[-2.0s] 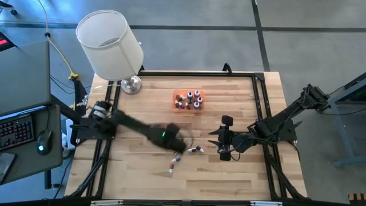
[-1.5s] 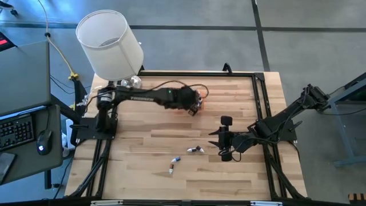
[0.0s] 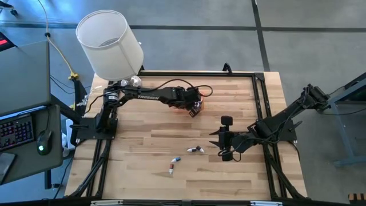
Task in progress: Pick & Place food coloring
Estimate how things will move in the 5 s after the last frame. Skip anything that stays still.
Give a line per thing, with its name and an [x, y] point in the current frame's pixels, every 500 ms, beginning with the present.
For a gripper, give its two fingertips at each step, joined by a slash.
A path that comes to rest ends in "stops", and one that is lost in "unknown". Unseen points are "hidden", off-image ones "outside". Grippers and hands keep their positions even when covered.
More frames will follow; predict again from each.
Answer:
purple food coloring bottle: [200, 149] [200, 149] [200, 149] hidden hidden hidden hidden [180, 103] stops
robot's left gripper: [191, 101]/[192, 103] [185, 104]/[188, 108] [171, 106]/[174, 110] [166, 127]/[169, 133] [163, 129]/[166, 134] [163, 130]/[167, 135] [164, 129]/[168, 134] [164, 128]/[168, 133] [163, 142]/[166, 147] [166, 143]/[169, 149] [166, 144]/[169, 149]
robot's right gripper: [210, 141]/[210, 135] [211, 142]/[211, 137] [203, 146]/[203, 141] [200, 149]/[201, 144] [199, 149]/[200, 146] [185, 130]/[186, 127] [183, 107]/[185, 104] [180, 115]/[182, 109] [190, 146]/[192, 141] [188, 148]/[191, 143] [187, 155]/[188, 150]

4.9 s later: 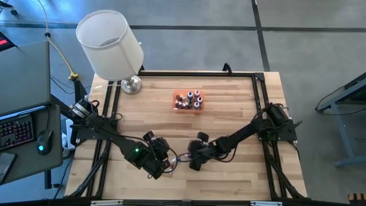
black food coloring bottle: [190, 154] [187, 157] [186, 149] [186, 148] [185, 127] [183, 107] stops
robot's left gripper: [166, 144]/[169, 149] [166, 144]/[169, 149] [166, 144]/[169, 149] [166, 144]/[169, 149] [166, 144]/[169, 149] [166, 144]/[169, 149] [166, 144]/[169, 150] [169, 152]/[172, 157] [180, 161]/[181, 167] [178, 159]/[180, 164] [177, 158]/[179, 163]
robot's right gripper: [188, 152]/[189, 148] [189, 161]/[189, 155] [187, 154]/[187, 149] [186, 150]/[186, 147] [186, 105]/[187, 102] [186, 106]/[187, 104] [179, 105]/[182, 100] [192, 136]/[193, 131] [203, 147]/[204, 141] [204, 149]/[205, 143] [205, 152]/[206, 146]

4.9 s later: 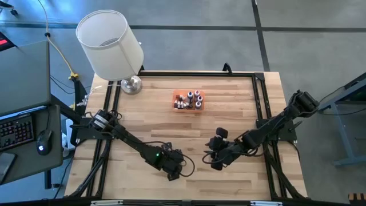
robot's left gripper: [177, 158]/[179, 163] [179, 159]/[179, 162] [182, 131]/[183, 133] [178, 101]/[180, 103] [182, 101]/[185, 105] [171, 121]/[173, 126] [160, 152]/[163, 157] [163, 168]/[167, 171] [168, 172]/[173, 174] [169, 171]/[174, 174] [168, 168]/[173, 170]
robot's right gripper: [204, 151]/[206, 145] [205, 153]/[206, 147] [206, 155]/[206, 149] [211, 157]/[212, 151] [211, 157]/[212, 151] [211, 157]/[212, 151] [210, 156]/[211, 151] [208, 152]/[209, 146] [206, 145]/[207, 140] [202, 143]/[203, 137] [202, 144]/[202, 139]

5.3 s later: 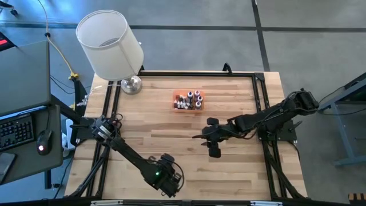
robot's left gripper: [166, 166]/[171, 169] [170, 162]/[174, 165] [169, 162]/[173, 165] [171, 161]/[175, 164] [173, 158]/[175, 159] [177, 114]/[179, 115] [184, 95]/[187, 97] [174, 98]/[178, 101] [148, 99]/[152, 105] [135, 110]/[137, 116] [138, 112]/[139, 118]
robot's right gripper: [201, 144]/[201, 139] [201, 144]/[201, 139] [201, 144]/[201, 139] [201, 144]/[201, 139] [203, 146]/[203, 140] [216, 127]/[217, 122] [222, 124]/[224, 118] [225, 122]/[227, 116] [239, 113]/[242, 107] [238, 127]/[238, 121] [247, 131]/[245, 124]

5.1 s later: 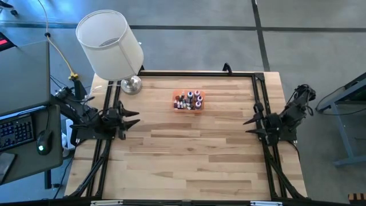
robot's left gripper: [139, 113]/[139, 120] [142, 117]/[143, 123] [144, 121]/[144, 127] stops
robot's right gripper: [246, 131]/[244, 124] [241, 138]/[239, 132] [237, 138]/[235, 132] stops

